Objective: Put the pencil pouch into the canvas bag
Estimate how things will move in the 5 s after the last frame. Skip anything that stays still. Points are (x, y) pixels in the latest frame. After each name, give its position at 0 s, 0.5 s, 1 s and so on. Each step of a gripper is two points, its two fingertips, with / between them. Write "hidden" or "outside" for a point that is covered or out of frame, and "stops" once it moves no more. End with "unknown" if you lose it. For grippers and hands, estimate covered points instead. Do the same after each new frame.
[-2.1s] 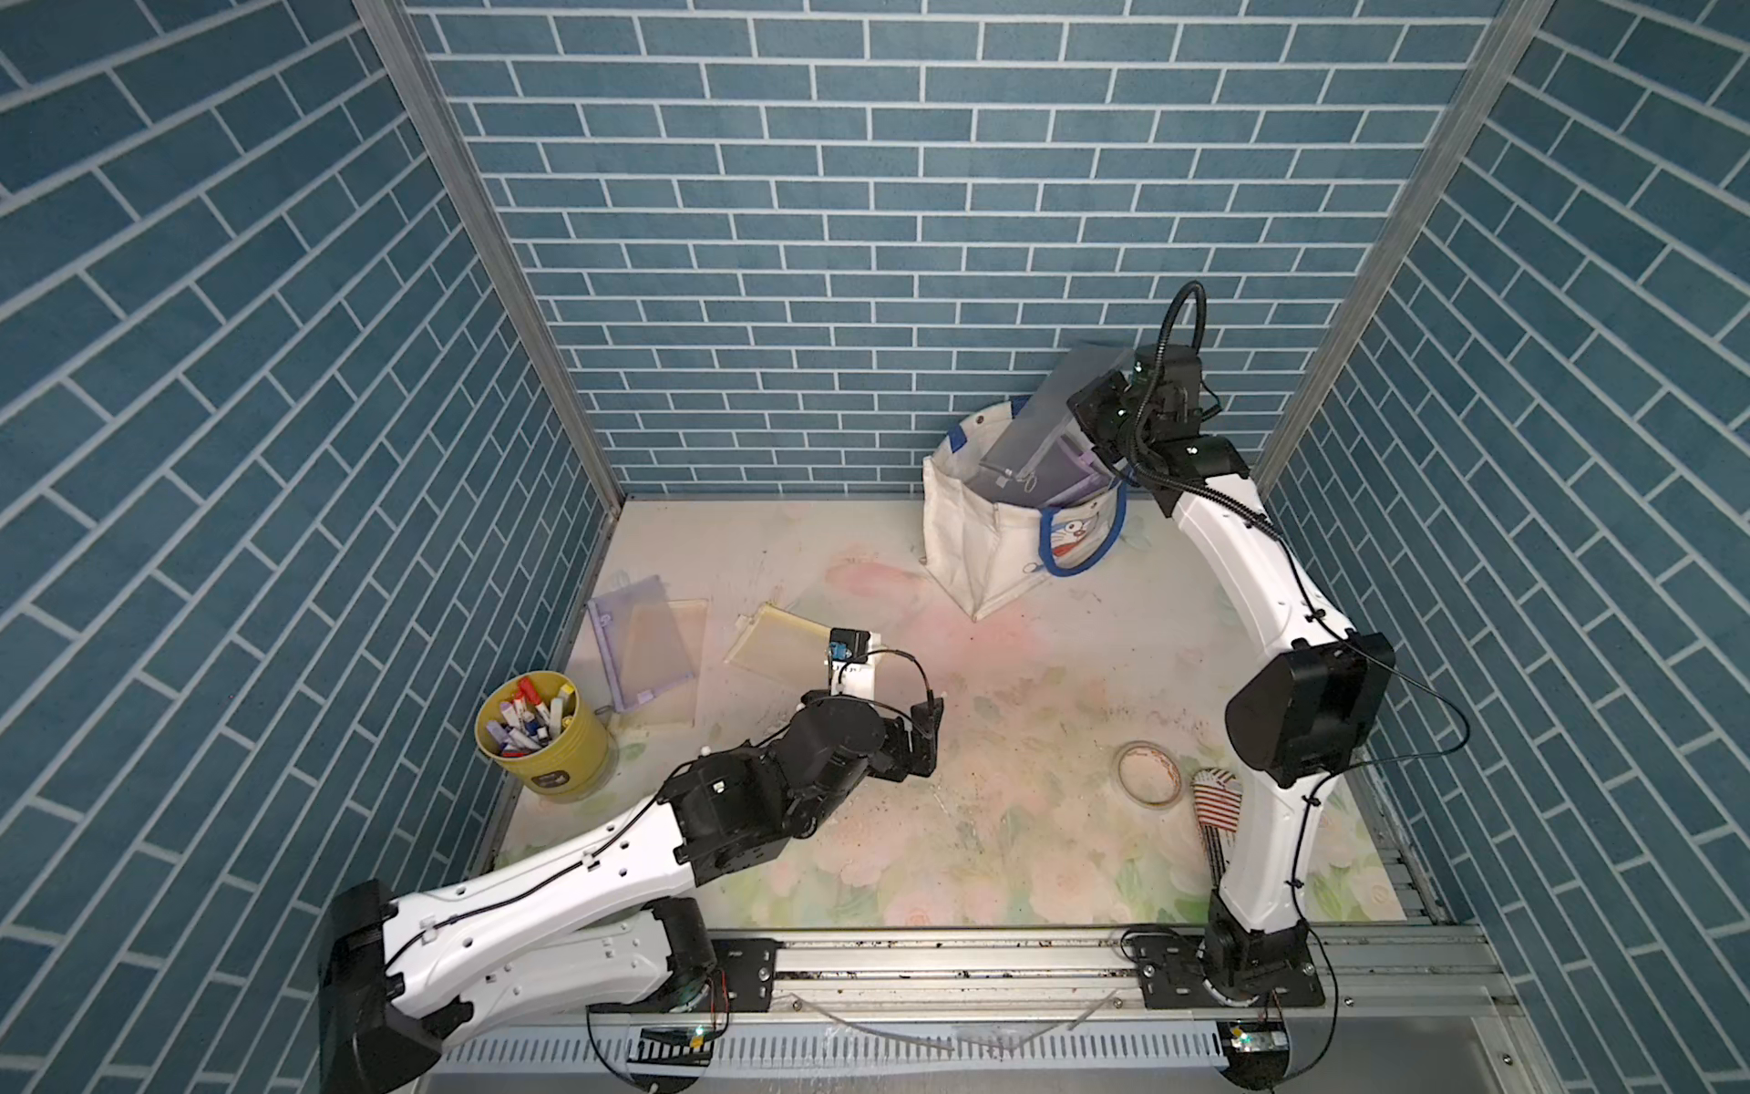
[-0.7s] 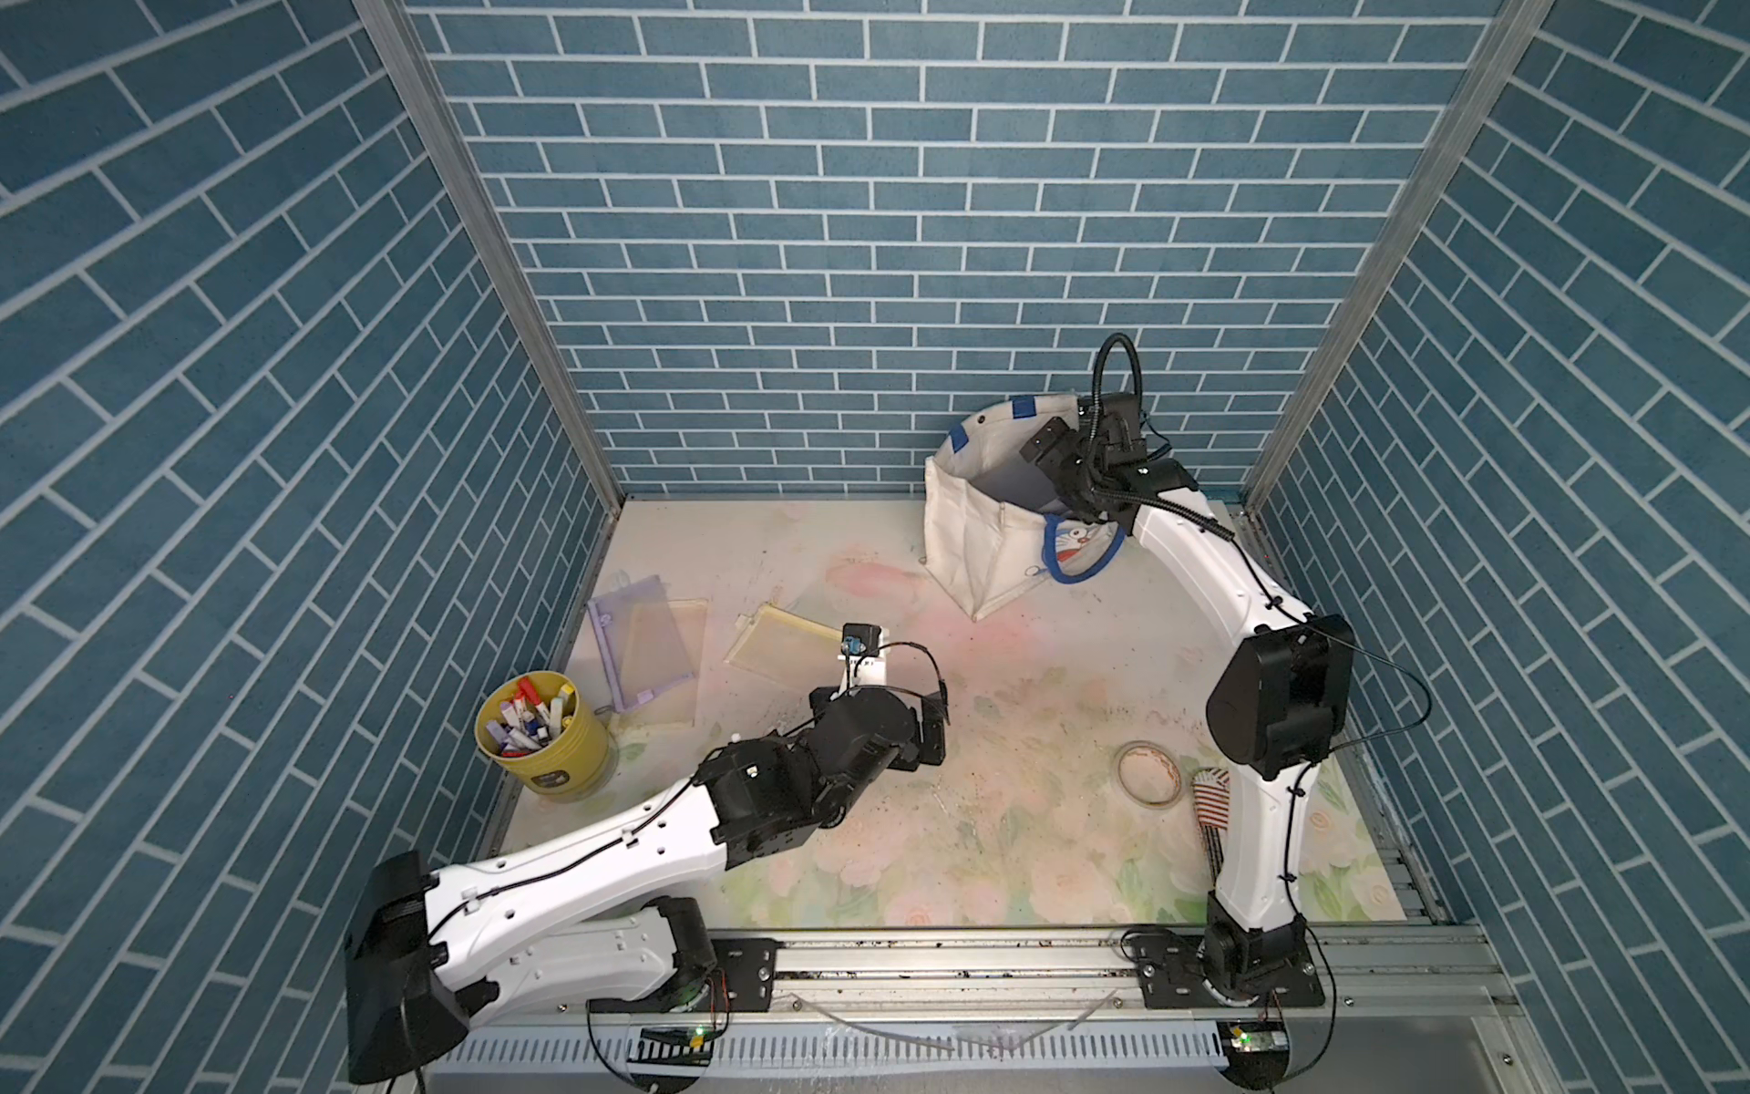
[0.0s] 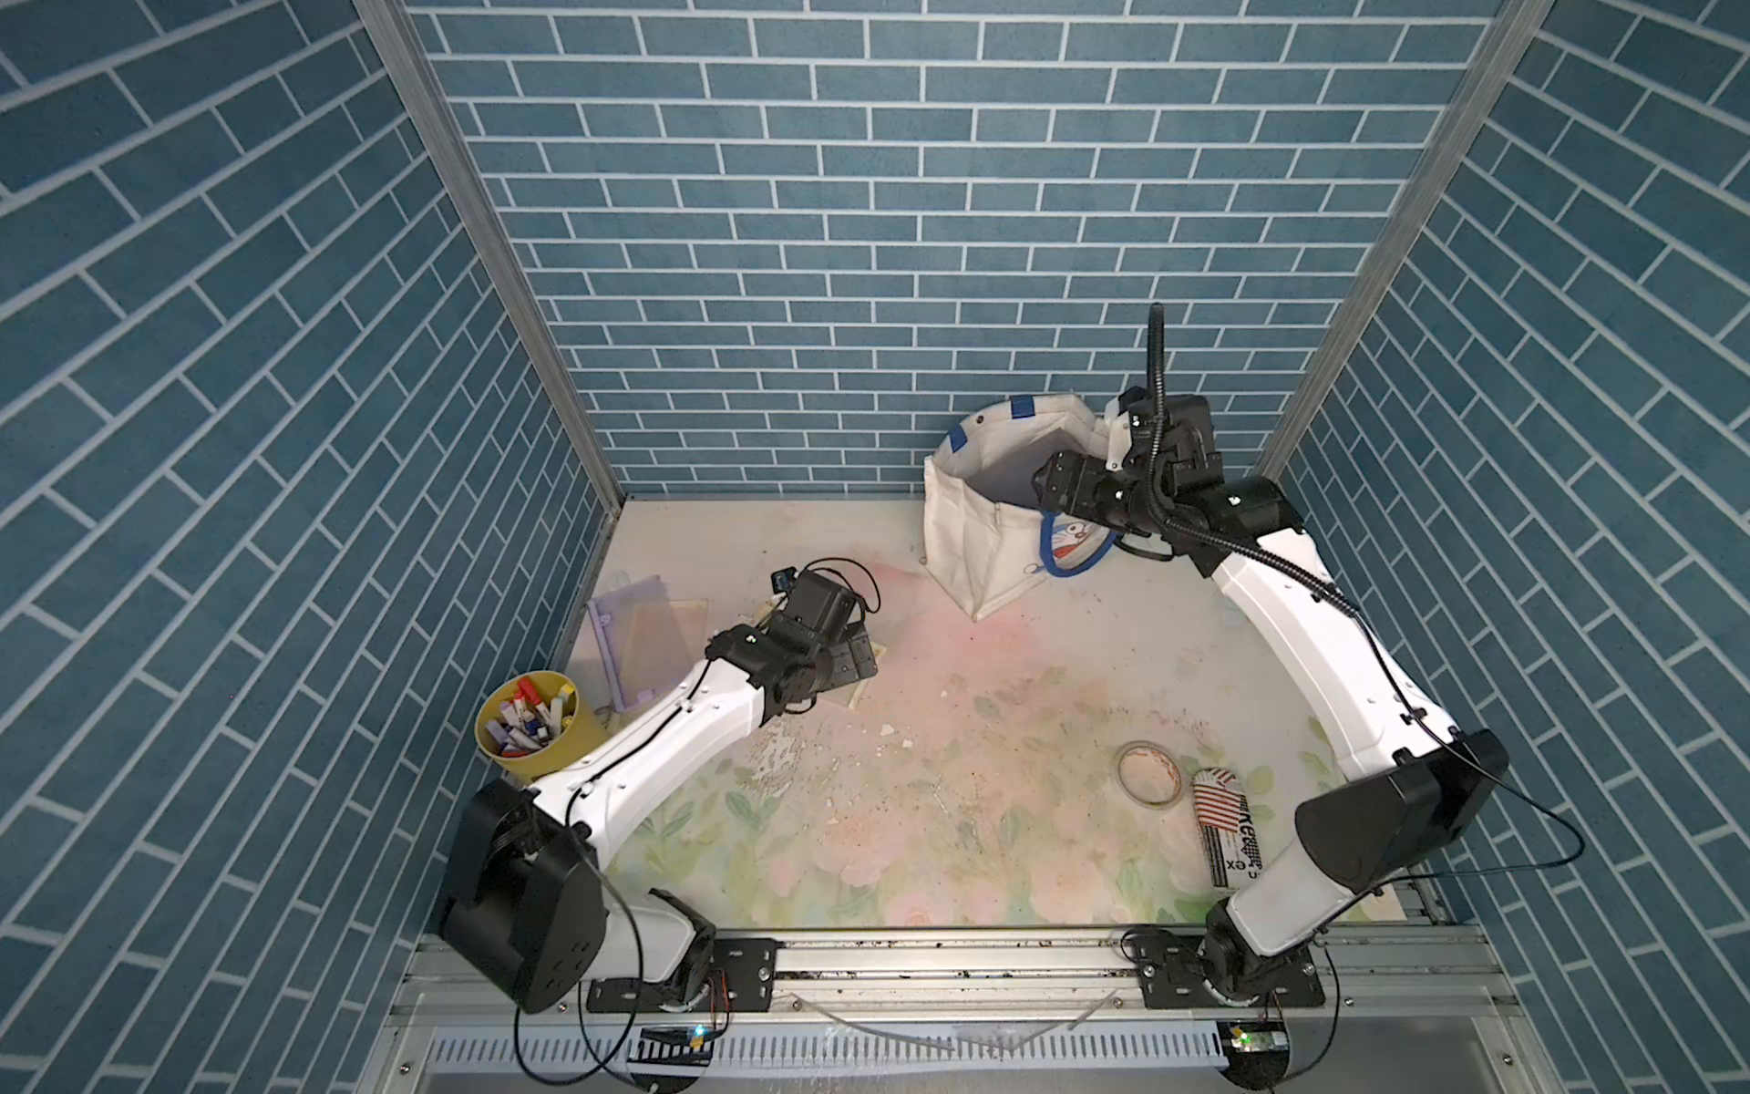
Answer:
purple mesh pouch: (643, 643) (643, 643) (648, 643) (653, 643) (753, 675) (835, 716) (842, 715) (850, 714) (863, 711) (878, 671) (949, 528)
yellow-edged mesh pouch: (807, 656) (807, 656) (815, 656) (823, 656) (905, 643) (928, 676) stops
yellow-edged mesh pouch: (659, 665) (659, 665) (673, 667) (686, 670) (804, 707) (892, 747) stops
left gripper: (812, 629)/(870, 640) (700, 618)/(757, 621) (729, 625)/(778, 632) (757, 632)/(798, 643) (880, 659)/(915, 674) (935, 703)/(968, 728) (824, 715)/(859, 743) (794, 711)/(825, 735) (824, 706)/(848, 723) (827, 699)/(850, 715) (826, 678)/(856, 695)
right gripper: (1047, 457)/(1036, 492) (982, 607)/(1020, 637) (976, 604)/(1019, 633) (971, 602)/(1017, 629) (1007, 583)/(1049, 610) (1008, 603)/(1047, 630) (946, 651)/(989, 665) (902, 673)/(941, 682) (884, 687)/(906, 692) (887, 662)/(896, 668) (951, 531)/(957, 539)

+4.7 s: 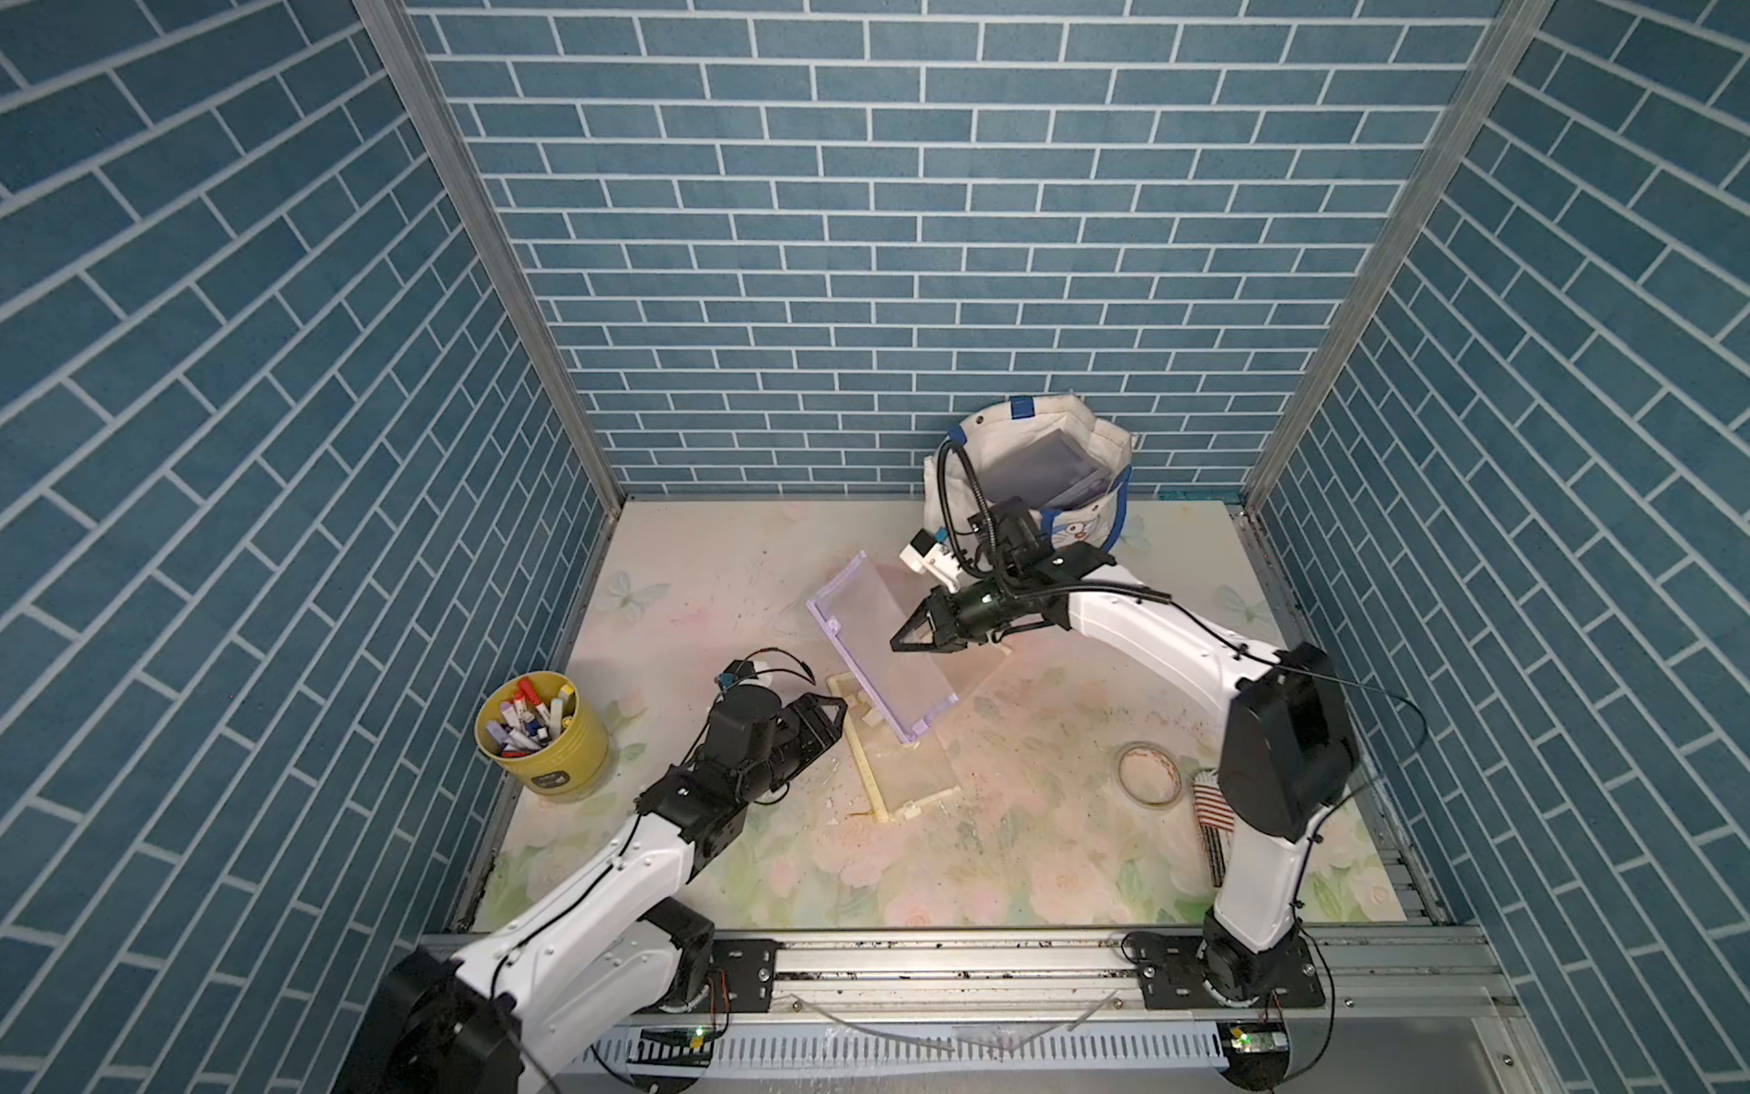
purple mesh pouch: (883, 645) (995, 459) (1065, 376) (1060, 428) (1037, 477) stops
yellow-edged mesh pouch: (932, 678) (932, 678) (932, 678) (932, 678) (932, 678) (932, 678) (932, 678) (932, 678) (935, 679) (969, 698) (991, 708)
yellow-edged mesh pouch: (894, 747) (894, 747) (894, 747) (894, 747) (894, 747) (894, 747) (894, 747) (894, 747) (895, 749) (915, 778) (927, 796)
left gripper: (820, 695)/(845, 711) (855, 679)/(892, 695) (884, 681)/(936, 693) (849, 681)/(913, 689) (834, 681)/(900, 686) (838, 677)/(901, 683) (858, 656)/(909, 669) (878, 635)/(916, 654) (907, 623)/(937, 642) (942, 658)/(967, 677) (958, 682)/(979, 700)
right gripper: (891, 640)/(897, 648) (993, 462)/(999, 471) (1050, 376)/(1055, 387) (1037, 422)/(1042, 434) (1029, 460)/(1029, 478) (1031, 453)/(1024, 477) (1017, 568)/(1033, 593) (1003, 684)/(1042, 708) (990, 675)/(1026, 703) stops

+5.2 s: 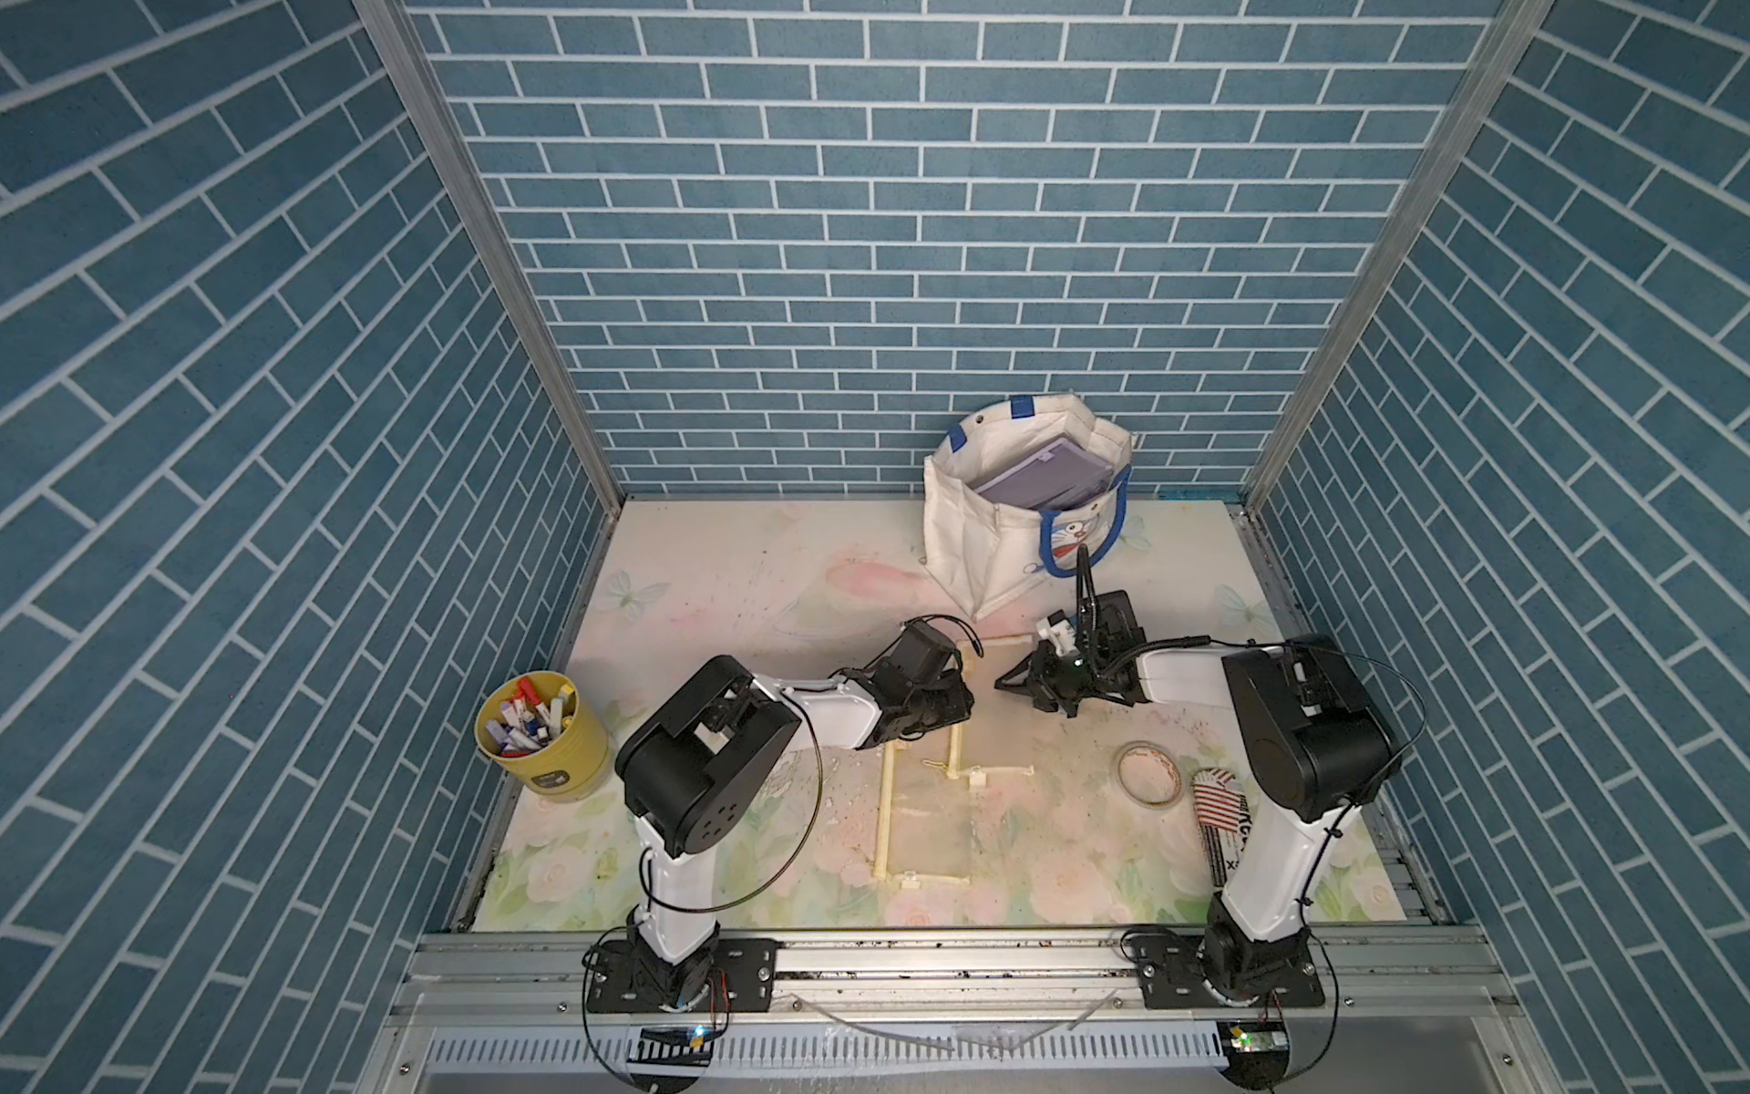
yellow-edged mesh pouch: (993, 708) (1020, 667) (1045, 487) (1036, 438) (1044, 438) (1048, 448) (1042, 487) stops
left gripper: (954, 686)/(974, 703) (954, 648)/(979, 667) (905, 662)/(946, 676) (894, 676)/(949, 686) (888, 673)/(947, 680) (878, 670)/(943, 675) (856, 670)/(927, 673) (850, 673)/(922, 676) (842, 676)/(916, 681) (831, 676)/(908, 681) (845, 714)/(903, 728)
right gripper: (993, 681)/(1009, 689) (1014, 635)/(1017, 643) (1045, 457)/(1050, 465) (1047, 410)/(1050, 418) (1046, 412)/(1048, 421) (1045, 421)/(1046, 433) (1053, 443)/(1039, 465) (1069, 405)/(1045, 427) (1069, 405)/(1045, 432) (1047, 443)/(1028, 470) (1036, 558)/(1041, 583)

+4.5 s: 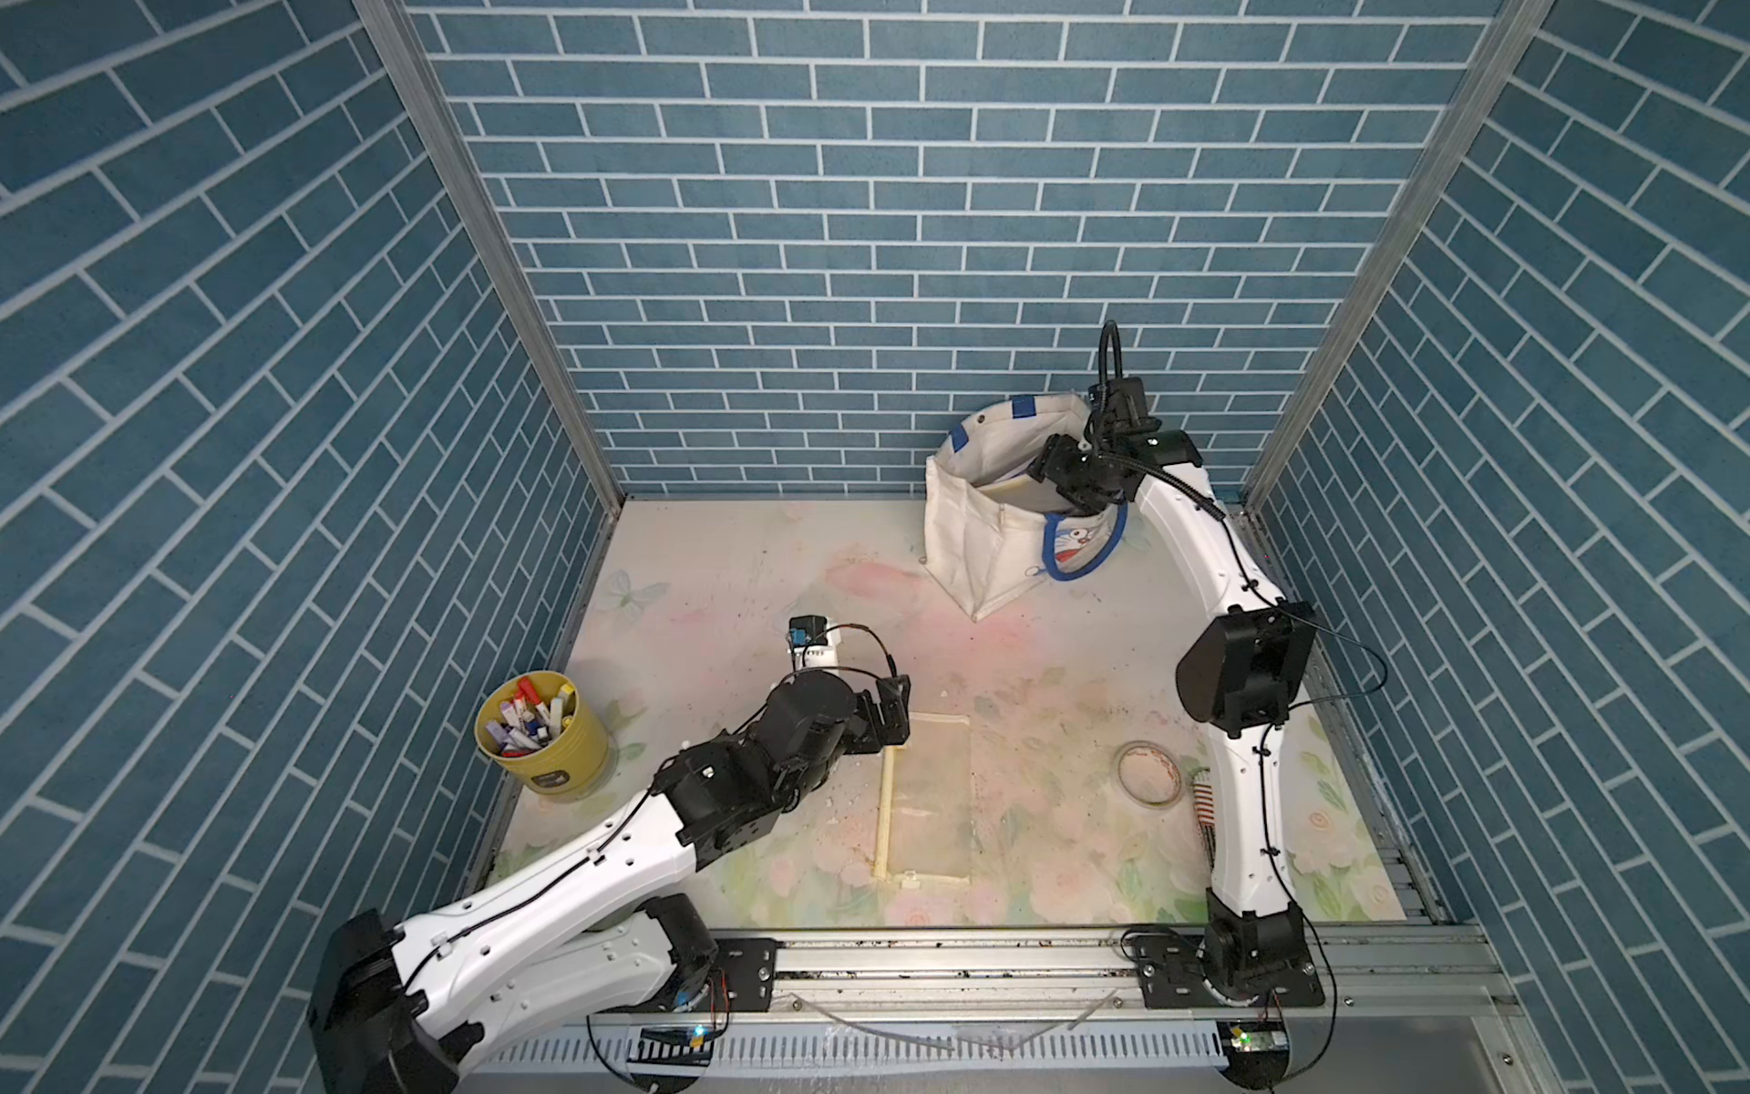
yellow-edged mesh pouch: (927, 796) (927, 796) (927, 796) (947, 799) (986, 792) (1006, 729) (1010, 599) (1045, 488) (1069, 408) (1053, 449) (1043, 472)
left gripper: (831, 676)/(908, 681) (845, 714)/(903, 728) (859, 753)/(899, 774) (905, 760)/(931, 783) (952, 755)/(974, 775) (942, 738)/(973, 753) (897, 711)/(947, 721) (854, 708)/(924, 715) (817, 706)/(903, 711) (800, 706)/(893, 709) (787, 704)/(886, 706)
right gripper: (1047, 443)/(1028, 470) (1036, 558)/(1041, 583) (1024, 673)/(1053, 696) (1004, 731)/(1038, 754) (991, 737)/(1016, 752) (994, 685)/(1005, 693) (1004, 557)/(1010, 565) (1049, 456)/(1053, 464) (1081, 382)/(1082, 390) (1057, 416)/(1051, 426) (1061, 413)/(1045, 431)

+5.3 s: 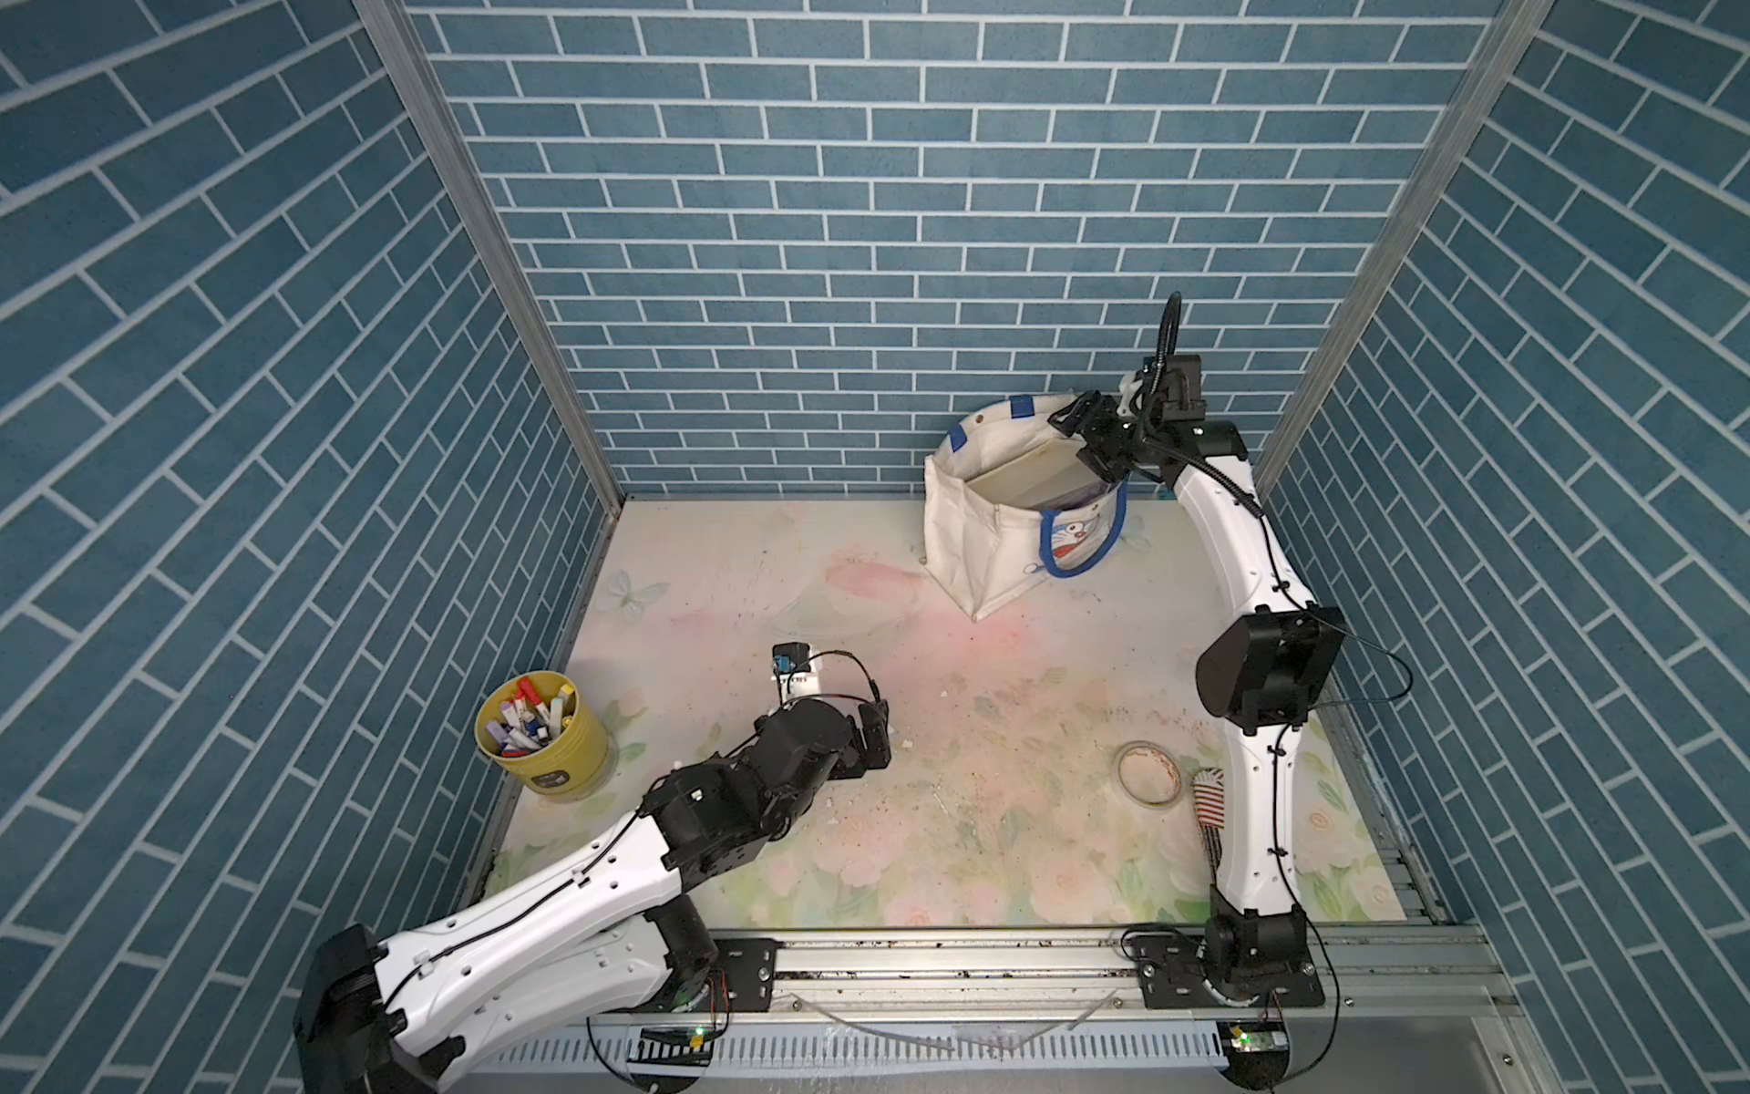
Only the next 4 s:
left gripper: (782, 703)/(883, 703) (743, 711)/(848, 705) (701, 704)/(806, 697) (657, 687)/(759, 684) (648, 690)/(749, 683) (659, 655)/(756, 651) stops
right gripper: (1075, 397)/(1050, 421) (1149, 543)/(1134, 581) (1172, 615)/(1190, 645) (1161, 638)/(1228, 645) (1159, 643)/(1245, 645) stops

